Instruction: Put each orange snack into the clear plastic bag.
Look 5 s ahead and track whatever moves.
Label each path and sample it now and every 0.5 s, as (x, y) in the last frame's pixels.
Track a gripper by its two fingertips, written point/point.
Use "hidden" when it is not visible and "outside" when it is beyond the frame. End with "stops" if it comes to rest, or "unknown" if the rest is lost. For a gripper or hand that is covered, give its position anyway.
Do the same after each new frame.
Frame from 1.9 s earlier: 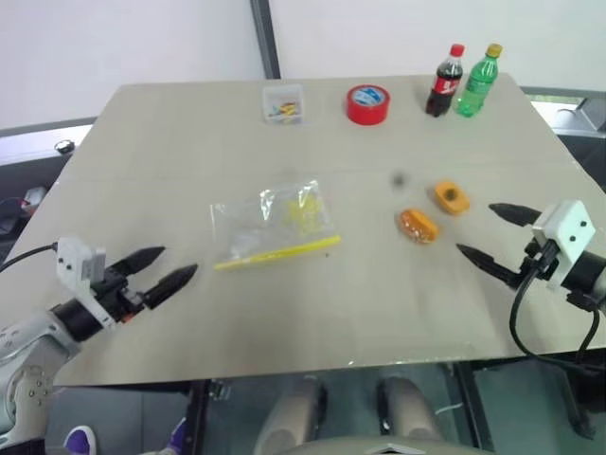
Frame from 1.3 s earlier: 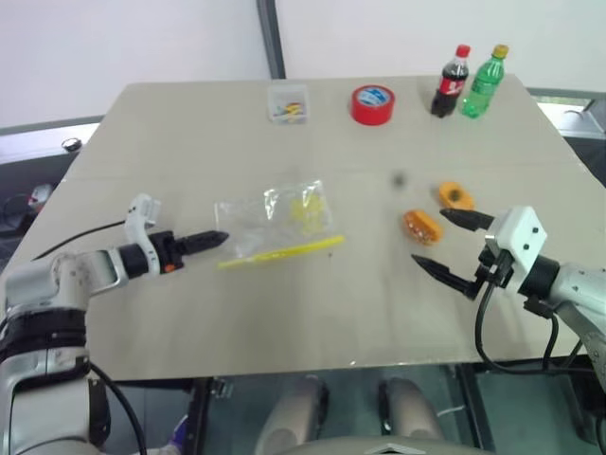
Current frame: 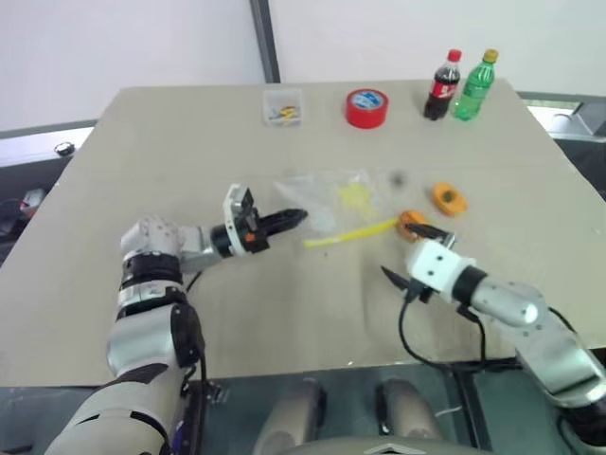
clear plastic zip bag: (336, 206) (325, 199) (322, 197) (317, 186) (315, 184) (314, 182) (310, 172) (310, 176) (309, 186) (307, 192) (301, 193)
left gripper: (308, 211)/(307, 215) (297, 200)/(297, 203) (280, 199)/(279, 203) (298, 194)/(313, 215) (305, 189)/(324, 210) (309, 191)/(315, 199) (295, 177)/(299, 181) (298, 180)/(302, 184) (301, 193)/(304, 197) (295, 205)/(298, 209) (291, 210)/(294, 214)
right gripper: (381, 266)/(404, 226) (358, 237)/(370, 206) (359, 182)/(363, 171) (354, 165)/(358, 159) (349, 160)/(352, 155) (347, 159)/(351, 155) (364, 179)/(376, 163) (335, 179)/(362, 155) (329, 187)/(345, 176) (331, 204)/(337, 199) (326, 214)/(331, 176)

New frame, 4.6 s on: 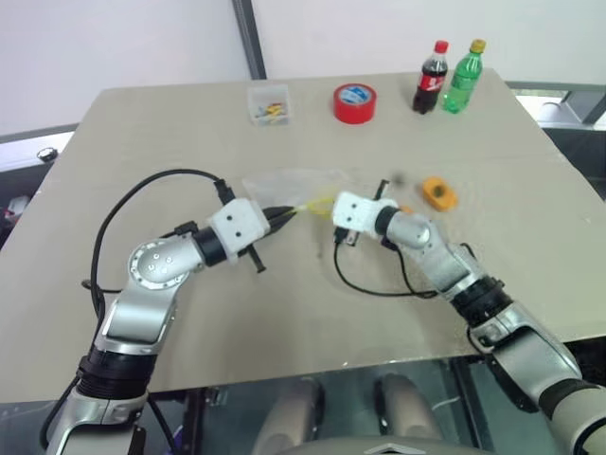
clear plastic zip bag: (307, 193) (299, 193) (288, 184) (287, 182) (288, 182) (290, 183) (303, 189) (303, 210) (312, 220) (323, 206) (333, 193)
orange hot dog bun snack: (409, 223) (411, 224) (411, 224) (411, 224) (412, 224) (415, 226) (357, 204) (321, 204) (329, 219) (332, 214) (335, 209)
left gripper: (294, 208)/(296, 211) (291, 210)/(294, 214) (279, 200)/(282, 204) (277, 197)/(280, 201) (276, 196)/(280, 200) (276, 196)/(280, 200) (290, 199)/(294, 203) (305, 242)/(307, 247) (296, 233)/(299, 238) (296, 213)/(299, 218) (296, 192)/(298, 198)
right gripper: (331, 208)/(335, 203) (325, 216)/(330, 170) (386, 225)/(413, 196) (395, 235)/(424, 204) (391, 242)/(415, 209) (404, 232)/(418, 216) (347, 210)/(359, 201) (317, 206)/(327, 196) (311, 230)/(341, 194) (305, 218)/(334, 184) (299, 206)/(327, 174)

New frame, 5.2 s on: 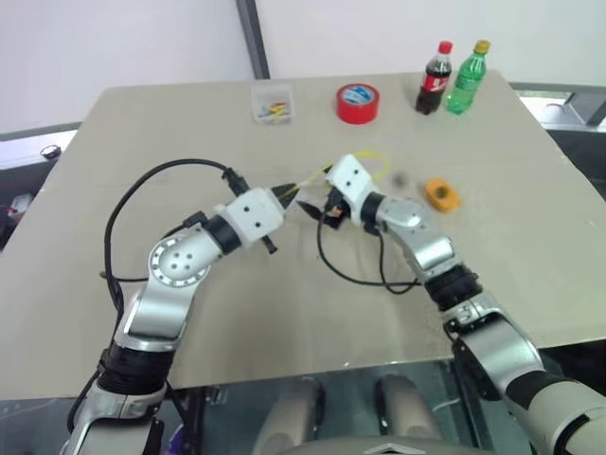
clear plastic zip bag: (337, 188) (345, 193) (350, 194) (350, 193) (350, 193) (350, 193) (341, 208) (330, 221) (323, 218) (324, 220) (337, 208)
orange hot dog bun snack: (336, 208) (345, 200) (349, 201) (351, 201) (351, 202) (351, 202) (349, 213) (345, 223) (331, 222) (329, 228) (330, 219)
orange snack with dark centre: (442, 194) (442, 194) (444, 195) (427, 197) (405, 198) (383, 200) (361, 205) (343, 210) (333, 211) (345, 219) (350, 215)
left gripper: (295, 184)/(298, 190) (300, 193)/(303, 198) (304, 191)/(308, 196) (304, 192)/(308, 196) (303, 193)/(306, 198) (302, 194)/(305, 199) (312, 224)/(313, 229) (318, 249)/(319, 255) (318, 241)/(319, 247) (301, 224)/(304, 228) (303, 207)/(307, 212)
right gripper: (296, 201)/(324, 170) (339, 220)/(359, 181) (401, 207)/(434, 180) (403, 203)/(433, 182) (392, 203)/(414, 186) (380, 203)/(394, 190) (359, 214)/(372, 203) (343, 223)/(354, 215) (327, 219)/(338, 209) (320, 226)/(339, 199) (319, 225)/(335, 191)

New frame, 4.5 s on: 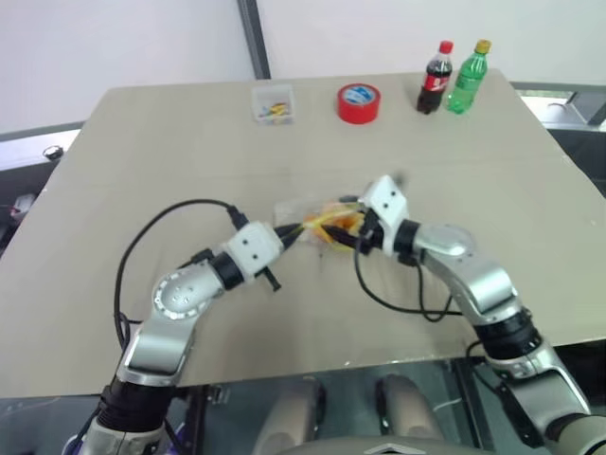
clear plastic zip bag: (324, 220) (337, 208) (349, 195) (345, 195) (344, 195) (343, 196) (343, 191) (319, 165) (298, 176) (315, 207) (316, 202)
orange hot dog bun snack: (329, 228) (330, 219) (331, 209) (329, 213) (328, 213) (328, 214) (325, 206) (299, 167) (276, 168) (288, 207) (290, 207)
orange snack with dark centre: (345, 219) (350, 215) (356, 211) (359, 212) (359, 212) (358, 212) (356, 207) (324, 178) (296, 173) (321, 200) (323, 200)
left gripper: (301, 224)/(304, 228) (303, 207)/(307, 212) (306, 191)/(310, 195) (300, 188)/(304, 193) (301, 190)/(304, 195) (301, 193)/(304, 197) (298, 179)/(301, 184) (285, 140)/(288, 144) (286, 179)/(288, 184) (286, 229)/(288, 235) (281, 217)/(283, 222)
right gripper: (320, 226)/(339, 199) (319, 225)/(335, 191) (318, 225)/(331, 184) (387, 209)/(406, 166) (384, 188)/(398, 151) (385, 181)/(391, 161) (394, 166)/(395, 161) (406, 152)/(407, 147) (394, 185)/(400, 168) (364, 236)/(376, 203) (364, 210)/(370, 189)

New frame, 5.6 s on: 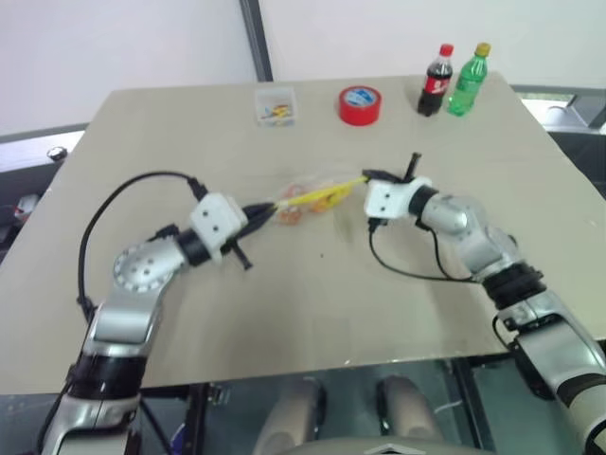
clear plastic zip bag: (317, 196) (334, 178) (336, 200) (341, 204) stops
orange hot dog bun snack: (292, 206) (317, 188) (314, 200) (317, 206) stops
orange snack with dark centre: (327, 199) (353, 183) (352, 197) stops
left gripper: (275, 203)/(277, 208) (288, 178)/(291, 182) (297, 217)/(300, 221) (302, 213)/(305, 218) (305, 208)/(309, 213) (302, 213)/(305, 218) (302, 213)/(305, 219) (303, 211)/(306, 217) (303, 209)/(306, 215) (303, 209)/(306, 214) (303, 215)/(307, 220)
right gripper: (364, 180)/(363, 172) (386, 169)/(385, 161) (380, 227)/(383, 205) (341, 233)/(342, 201) (319, 217)/(317, 198) (318, 215)/(316, 195) (310, 221)/(308, 199) (306, 221)/(304, 202) (307, 217)/(306, 201) (309, 212)/(307, 203) (353, 200)/(351, 192)

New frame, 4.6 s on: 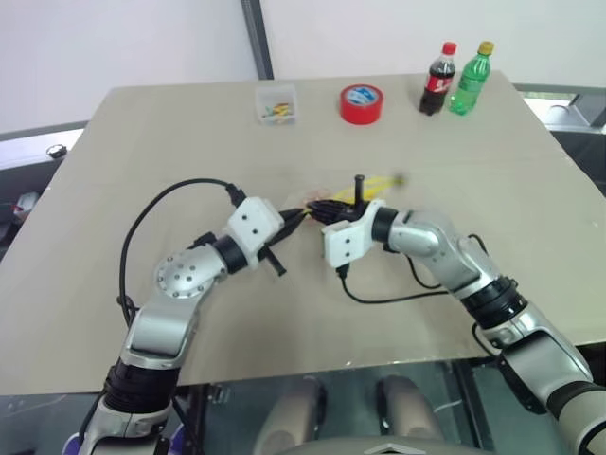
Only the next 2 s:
clear plastic zip bag: (342, 199) (341, 203) (340, 167) (348, 185) (354, 211)
orange hot dog bun snack: (318, 206) (319, 208) (322, 189) (326, 191) (330, 197)
orange snack with dark centre: (352, 201) (354, 200) (360, 180) (366, 186) (370, 194)
left gripper: (303, 209)/(306, 214) (303, 217)/(307, 222) (294, 149)/(297, 153) (294, 184)/(300, 195) (286, 223)/(303, 250)
right gripper: (309, 211)/(307, 204) (364, 197)/(363, 190) (385, 133)/(386, 125) (411, 170)/(418, 154) (420, 228)/(439, 194)

